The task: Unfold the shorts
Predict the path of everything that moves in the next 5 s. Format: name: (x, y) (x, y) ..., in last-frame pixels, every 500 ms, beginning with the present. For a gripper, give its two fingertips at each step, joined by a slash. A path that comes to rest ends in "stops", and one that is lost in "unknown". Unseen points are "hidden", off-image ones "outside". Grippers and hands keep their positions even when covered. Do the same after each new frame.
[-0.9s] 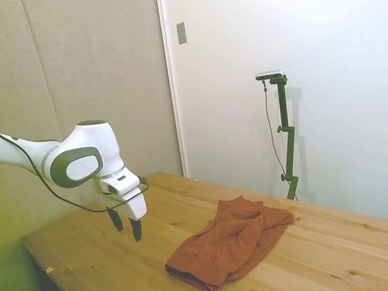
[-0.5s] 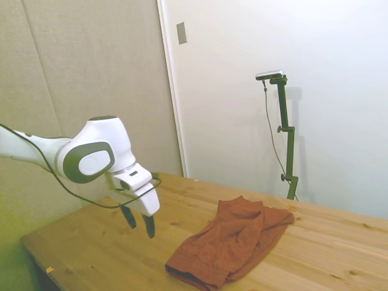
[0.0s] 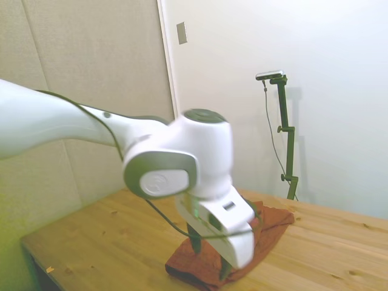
rust-colored shorts: (229, 241) (229, 241) (229, 241) (229, 242) (228, 242) (228, 242) (225, 242) (220, 242) (217, 241) (208, 239) (207, 238)
gripper: (223, 279)/(200, 254) outside/(215, 264) (221, 279)/(200, 252) (219, 275)/(199, 250) (214, 269)/(202, 253) (210, 261)/(206, 256) (187, 228)/(187, 228) (164, 221)/(164, 221) (157, 231)/(151, 228) (144, 226)/(129, 219) (197, 208)/(175, 199)

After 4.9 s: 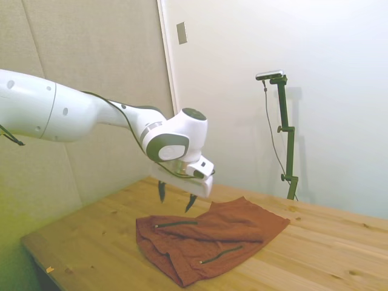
gripper: (182, 212)/(161, 203) (238, 224)/(218, 212) (256, 242)/(241, 226) (257, 239)/(243, 222) (254, 241)/(241, 225) (252, 237)/(245, 229) (247, 230)/(245, 228) (218, 201)/(218, 201) (202, 174)/(202, 174) (190, 172)/(189, 172) (197, 185)/(191, 182)

